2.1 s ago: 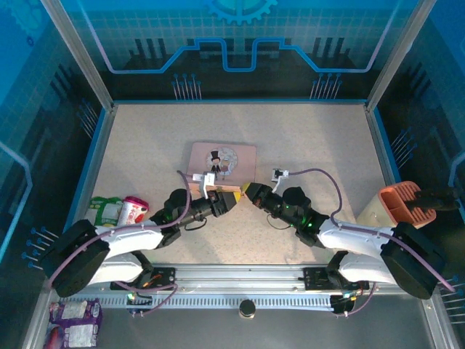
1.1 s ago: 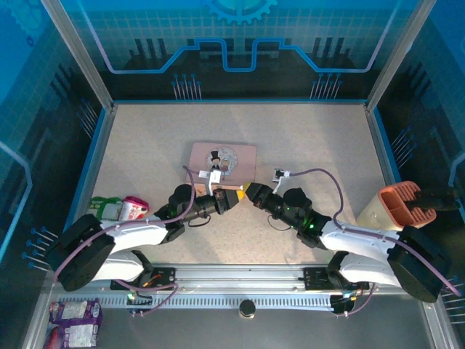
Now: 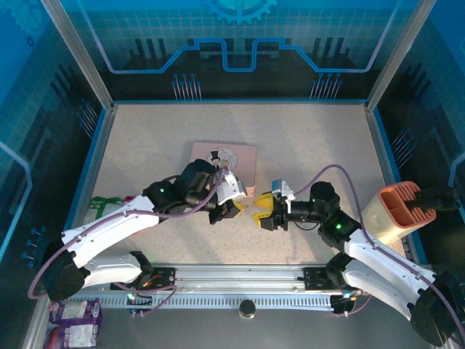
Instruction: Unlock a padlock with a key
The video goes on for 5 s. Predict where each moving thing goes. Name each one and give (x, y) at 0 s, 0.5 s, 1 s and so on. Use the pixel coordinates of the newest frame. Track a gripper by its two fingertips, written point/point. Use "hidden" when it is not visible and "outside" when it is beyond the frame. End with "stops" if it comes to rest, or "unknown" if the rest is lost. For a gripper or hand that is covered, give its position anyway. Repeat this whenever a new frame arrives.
small silver key: (246, 207) (248, 213) (248, 214) (247, 213) (246, 212) (245, 196) (243, 193) (244, 195) (244, 200) (242, 205) (241, 205)
robot's left gripper: (241, 207)/(241, 207) (243, 212)/(243, 212) (244, 213)/(244, 214) (243, 215)/(243, 215) (239, 203)/(242, 212) (236, 186)/(241, 196) (241, 190)/(242, 192) (241, 192)/(241, 192) (238, 195)/(238, 196) (240, 205)/(240, 205) (238, 204)/(238, 204)
robot's right gripper: (252, 213)/(255, 202) (251, 213)/(252, 207) (250, 216)/(251, 212) (250, 214)/(250, 213) (251, 209)/(251, 208) (250, 195)/(250, 195) (246, 193)/(246, 193) (246, 195)/(246, 194) (248, 201)/(251, 195) (243, 204)/(245, 199) (243, 204)/(244, 202)

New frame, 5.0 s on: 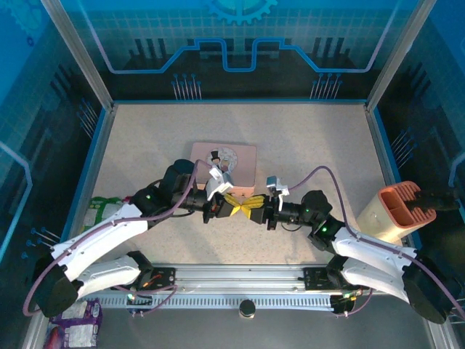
small silver key: (241, 205) (241, 206) (242, 206) (242, 206) (242, 205) (243, 198) (249, 203) (249, 204) (252, 205) (254, 211) (248, 208)
robot's left gripper: (238, 204)/(238, 204) (239, 203)/(239, 204) (239, 204)/(240, 204) (240, 203)/(240, 203) (239, 203)/(240, 204) (228, 186)/(235, 194) (211, 205)/(222, 206) (217, 201)/(227, 200) (225, 196)/(228, 195) (226, 195)/(228, 194) (230, 195)/(232, 194)
robot's right gripper: (243, 204)/(244, 202) (242, 207)/(243, 205) (244, 205)/(244, 205) (244, 206)/(245, 203) (244, 204)/(244, 203) (249, 198)/(249, 198) (255, 202)/(256, 202) (255, 203)/(255, 203) (257, 204)/(257, 204) (260, 212)/(260, 212) (254, 209)/(254, 209)

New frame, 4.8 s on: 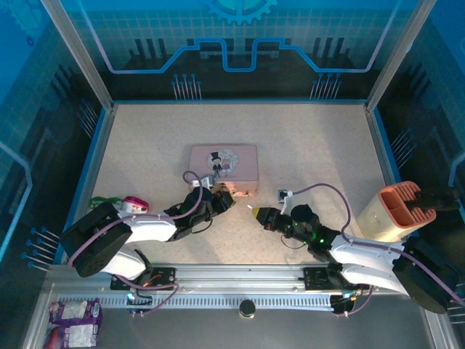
pink tin box: (224, 171) (225, 172) (225, 171) (229, 170) (234, 171) stops
small brass padlock: (230, 198) (232, 197) (232, 197) (236, 195) stops
robot's left gripper: (229, 194)/(231, 193) (231, 193)/(233, 192) (232, 193)/(233, 192) (237, 190)/(238, 189) stops

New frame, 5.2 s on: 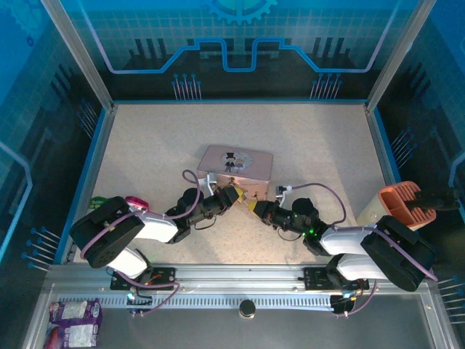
small brass padlock: (239, 193) (239, 193) (239, 193) (239, 193) (239, 192) (239, 192) (240, 194) (240, 193) (239, 196) (235, 202) (232, 204)
small silver key: (246, 204) (246, 204) (246, 204) (246, 203) (245, 203) (245, 202) (244, 202) (244, 201) (243, 204) (239, 211) (236, 213)
robot's left gripper: (240, 190)/(241, 189) (241, 190)/(241, 189) (240, 189)/(241, 189) (240, 189)/(241, 188) (240, 189)/(241, 188) (240, 187)/(241, 186) (242, 189)/(242, 189) (242, 189)/(243, 189) (242, 191)/(243, 191) (234, 199)/(235, 198) (228, 200)/(229, 200)
robot's right gripper: (252, 204)/(252, 205) (251, 204)/(252, 204) (251, 204)/(251, 204) (250, 204)/(250, 204) (250, 204)/(251, 204) (250, 202)/(250, 203) (250, 202)/(250, 203) (249, 201)/(249, 201) (249, 200)/(250, 203) (260, 191)/(266, 193) (242, 223)/(250, 213)

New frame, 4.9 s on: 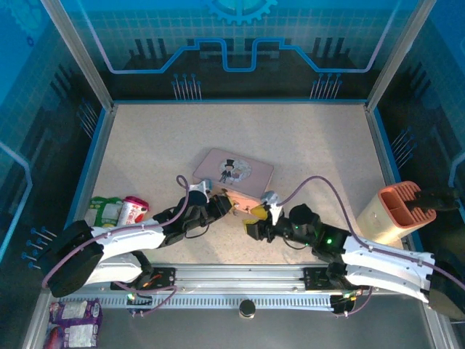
pink tin box: (233, 180) (234, 180) (234, 181) (234, 181) (234, 181) (232, 181) (231, 182) (233, 179) (237, 172) (241, 166) (241, 164)
small brass padlock: (232, 204) (232, 204) (231, 205) (231, 206) (231, 207) (231, 209) (231, 214) (232, 211) (237, 203) (243, 197) (242, 195)
small silver key: (235, 213) (236, 213) (235, 215) hidden hidden (236, 218) (237, 222) (239, 220) (245, 212) (250, 207) hidden
robot's left gripper: (228, 199)/(230, 199) (230, 199)/(231, 199) (232, 201)/(233, 201) (231, 201)/(232, 200) (231, 202)/(232, 201) (230, 204)/(231, 203) (224, 209)/(231, 204) (205, 200)/(215, 194) (189, 186)/(205, 182) (191, 189)/(207, 186) (191, 181)/(207, 178)
robot's right gripper: (245, 219)/(254, 210) (238, 222)/(246, 212) (237, 218)/(243, 211) (237, 215)/(241, 211) (239, 214)/(240, 212) (237, 216)/(238, 216) (236, 222)/(237, 222) (239, 222)/(240, 222) (249, 207)/(249, 207) (253, 208)/(259, 207) (246, 199)/(256, 196)

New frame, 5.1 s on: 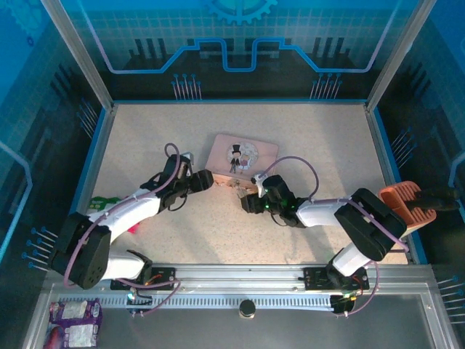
pink tin box: (241, 164) (243, 159) (244, 155) (244, 155) (245, 154) (247, 152) (248, 150) (251, 145) (250, 141) (250, 137) (249, 135)
small brass padlock: (241, 194) (240, 189) (239, 185) (239, 185) (241, 184) (243, 183) (247, 181) (250, 175) (254, 168) (257, 161) (258, 159)
robot's left gripper: (191, 179)/(207, 176) (198, 171)/(214, 167) (197, 163)/(213, 160) (201, 145)/(217, 143) (209, 156)/(222, 154) (212, 183)/(226, 183) (205, 161)/(219, 160) (212, 154)/(226, 151) stops
robot's right gripper: (245, 198)/(256, 195) (245, 196)/(254, 192) (245, 191)/(250, 190) (245, 191)/(250, 190) (245, 190)/(250, 189) (246, 189)/(251, 189) (250, 186)/(254, 187) (251, 178)/(255, 181) (256, 170)/(258, 173) (258, 163)/(259, 167) (262, 160)/(263, 164)

